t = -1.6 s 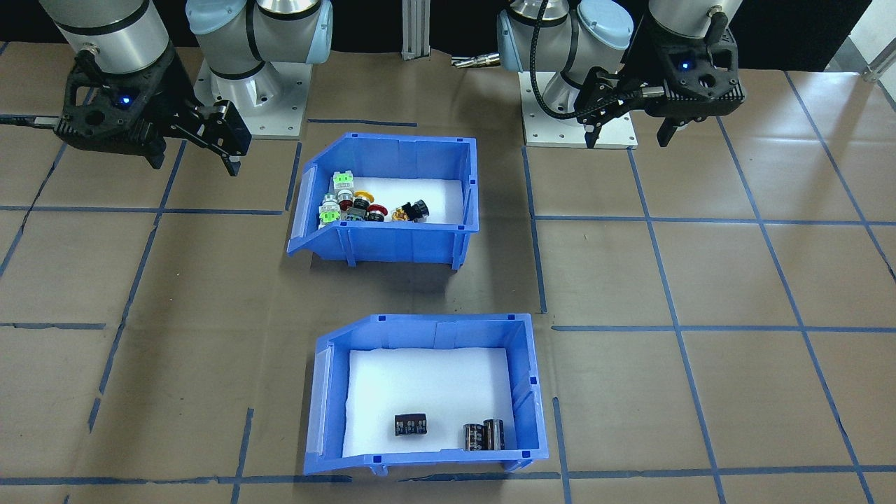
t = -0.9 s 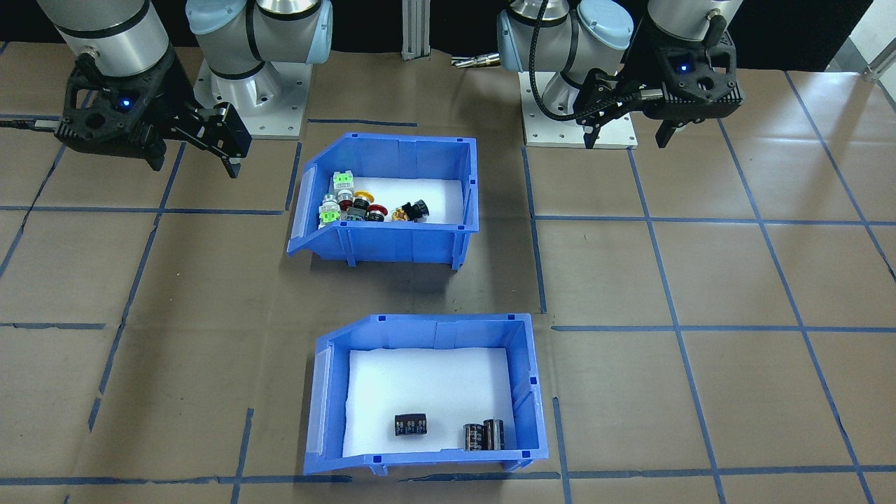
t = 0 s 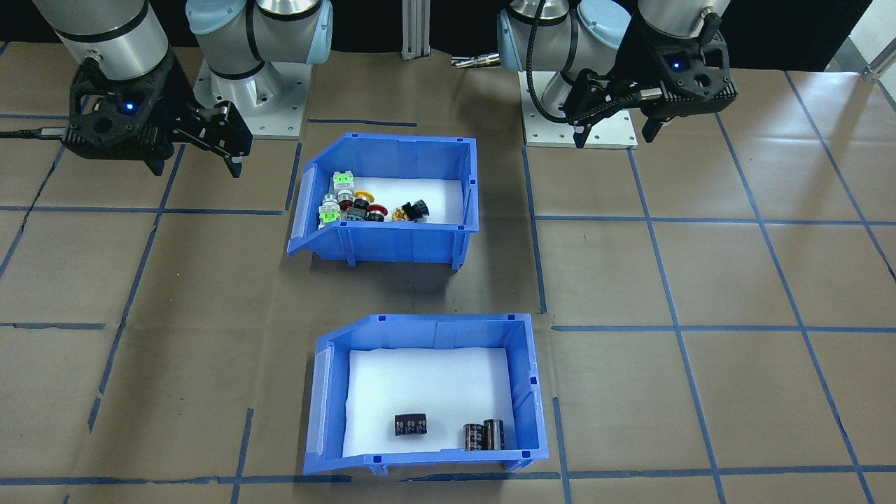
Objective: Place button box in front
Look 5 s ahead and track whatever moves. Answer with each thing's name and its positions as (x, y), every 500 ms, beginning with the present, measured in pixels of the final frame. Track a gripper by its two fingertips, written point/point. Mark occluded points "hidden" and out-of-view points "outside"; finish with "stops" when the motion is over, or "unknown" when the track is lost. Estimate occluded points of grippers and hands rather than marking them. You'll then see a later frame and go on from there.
blue bin with colored buttons: (388, 200) (388, 200) (388, 200) (388, 200) (388, 200) (388, 200) (388, 200) (388, 200) (387, 199) (403, 206) (433, 220)
blue bin with black capacitors: (426, 393) (426, 393) (426, 393) (426, 393) (426, 393) (426, 393) (426, 393) (426, 393) (426, 390) (401, 395) (357, 408)
left gripper: (235, 178)/(157, 175) (226, 203)/(146, 224) (217, 227)/(135, 273) (257, 286)/(216, 309) (324, 321)/(309, 334) (416, 331)/(412, 346) (446, 336)/(445, 352) (456, 340)/(456, 357) (447, 338)/(447, 350) (416, 343)/(416, 353) (369, 352)/(368, 363)
right gripper: (578, 147)/(648, 141) (545, 133)/(604, 124) (511, 118)/(559, 107) (478, 133)/(502, 117) (451, 142)/(460, 125) (431, 143)/(435, 128) (421, 150)/(423, 136) (414, 160)/(416, 146) (411, 160)/(412, 149) (421, 168)/(421, 159) (440, 182)/(441, 174)

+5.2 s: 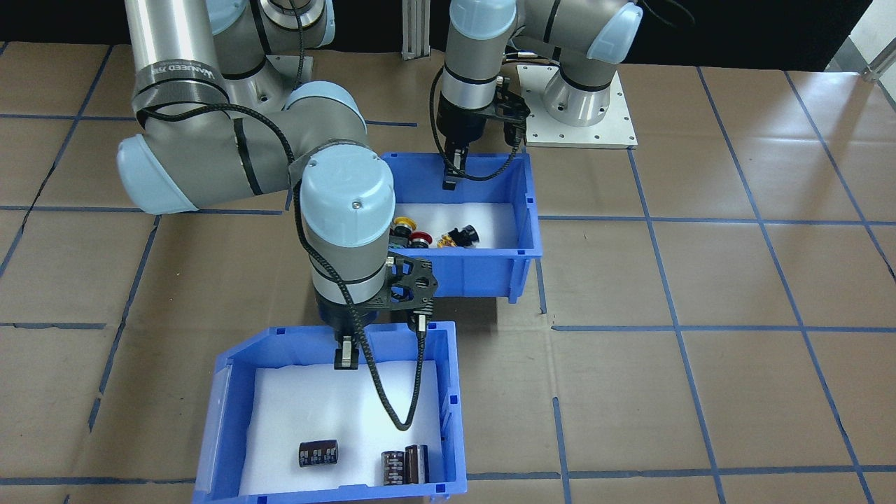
blue bin with colored buttons: (448, 227) (464, 319) (480, 411) (451, 421) (421, 428) (392, 434) stops
blue bin with black capacitors: (336, 414) (236, 403) (137, 391) (126, 349) (118, 305) (112, 262) (135, 233) (169, 209) (229, 195) (282, 188) (316, 201)
left gripper: (346, 357)/(344, 368) (230, 341)/(226, 352) (114, 325)/(107, 337) (99, 284)/(93, 294) (88, 241)/(82, 250) (81, 199)/(76, 207) (131, 174)/(130, 183) (184, 153)/(186, 162) (242, 142)/(244, 150) (293, 137)/(295, 145) (326, 152)/(327, 160)
right gripper: (449, 189)/(451, 181) (472, 275)/(472, 266) (495, 361)/(493, 351) (466, 373)/(465, 363) (436, 383)/(435, 373) (408, 392)/(407, 382) (423, 395)/(422, 381) (456, 376)/(465, 357) (528, 310)/(570, 284) (581, 247)/(649, 218) (579, 190)/(651, 174)

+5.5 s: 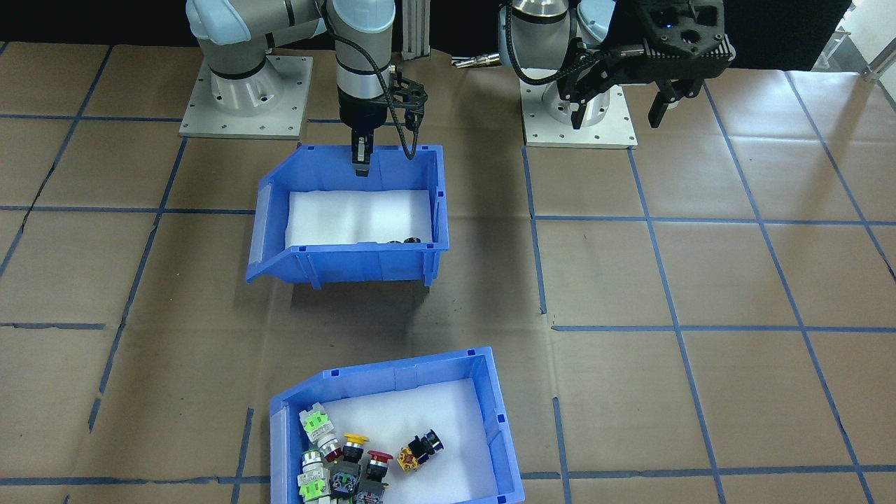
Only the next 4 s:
blue bin with black capacitors: (353, 216) (360, 220) (367, 225) (374, 230) stops
left gripper: (361, 168)/(361, 176) (366, 171)/(366, 181) (371, 174)/(372, 185) (371, 176)/(370, 189) (320, 172)/(291, 194) (270, 168)/(212, 198) (239, 193)/(166, 206) (223, 217)/(143, 213) (228, 218)/(149, 212)

